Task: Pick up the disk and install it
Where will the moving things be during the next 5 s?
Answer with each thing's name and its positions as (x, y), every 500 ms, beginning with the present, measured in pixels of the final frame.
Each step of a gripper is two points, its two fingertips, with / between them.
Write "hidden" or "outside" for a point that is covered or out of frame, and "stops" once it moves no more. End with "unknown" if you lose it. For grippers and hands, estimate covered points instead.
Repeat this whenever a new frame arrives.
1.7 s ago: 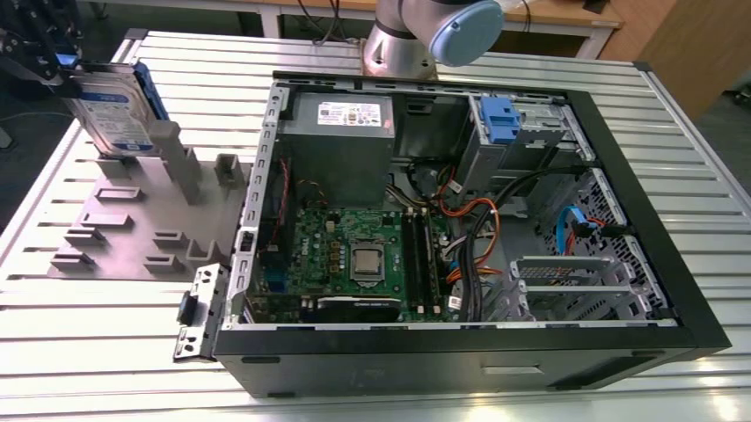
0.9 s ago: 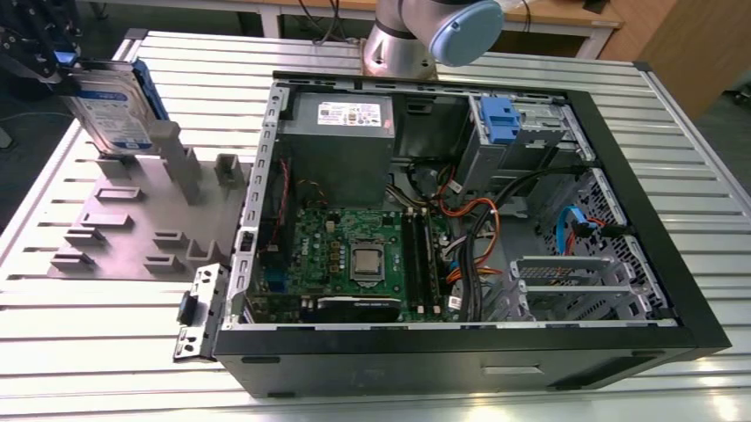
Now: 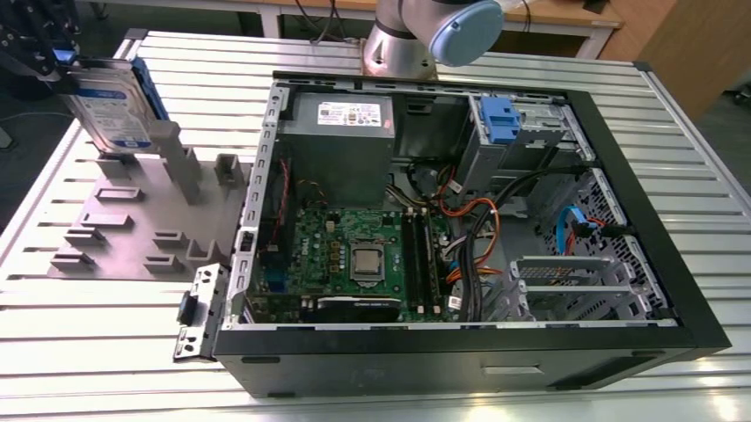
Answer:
gripper: (83, 78)/(73, 93) (82, 77)/(72, 91) (81, 75)/(71, 90) (80, 74)/(70, 88) (79, 73)/(69, 87) (78, 71)/(68, 85) (77, 69)/(67, 83) stops

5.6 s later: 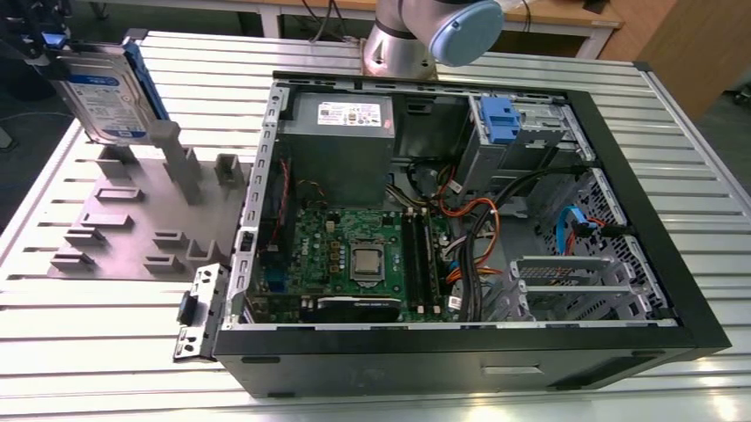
hard disk in blue caddy: (110, 93) (109, 91) (108, 89) (107, 88) (106, 87) (105, 85) (105, 84) (104, 82) (103, 80) stops
gripper: (74, 64)/(64, 78) (73, 62)/(62, 76) (72, 60)/(61, 74) (71, 58)/(60, 72) (70, 56)/(58, 70) (68, 54)/(57, 68) (68, 53)/(57, 67) (68, 53)/(56, 67) (66, 50)/(55, 64) stops

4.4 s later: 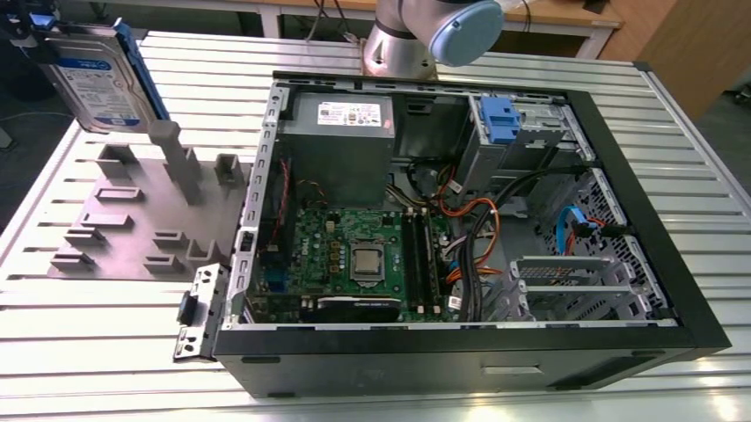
hard disk in blue caddy: (102, 79) (101, 76) (100, 75) (99, 73) (99, 71) (98, 70) (97, 69) (96, 67) stops
gripper: (65, 48)/(53, 62) (63, 45)/(52, 60) (62, 43)/(50, 57) (61, 41)/(49, 55) (60, 39)/(48, 54) (59, 38)/(47, 52) (58, 36)/(46, 50) (57, 35)/(45, 49) (56, 33)/(44, 47) stops

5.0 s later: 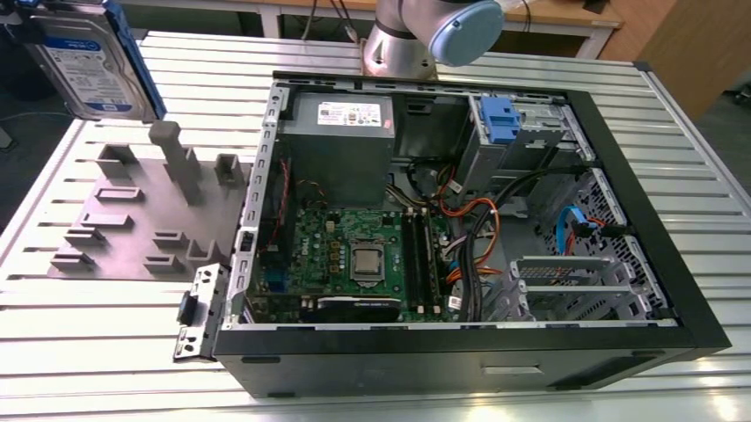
hard disk in blue caddy: (94, 62) (92, 60) (91, 58) (91, 56) (90, 54) (88, 52) (88, 50) (87, 48) stops
gripper: (53, 29)/(41, 43) (52, 26)/(40, 41) (51, 24)/(38, 38) (49, 21)/(36, 35) (47, 18)/(34, 32) (46, 15)/(33, 30) (44, 13)/(31, 27) (43, 10)/(29, 24) (41, 8)/(28, 22) stops

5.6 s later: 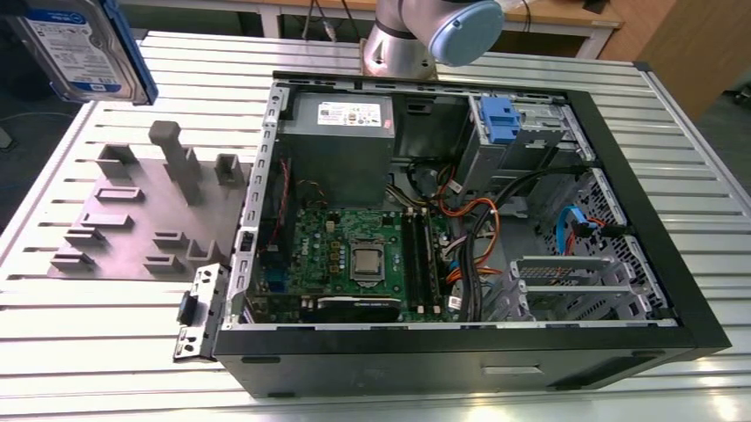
hard disk in blue caddy: (83, 41) (82, 39) (81, 37) (80, 35) (79, 33) (78, 32) (77, 30) stops
gripper: (37, 1)/(23, 15) outside/(22, 13) outside/(21, 11) outside/(19, 8) outside/(17, 6) outside/(16, 3) outside/(15, 2) outside/(14, 1) stops

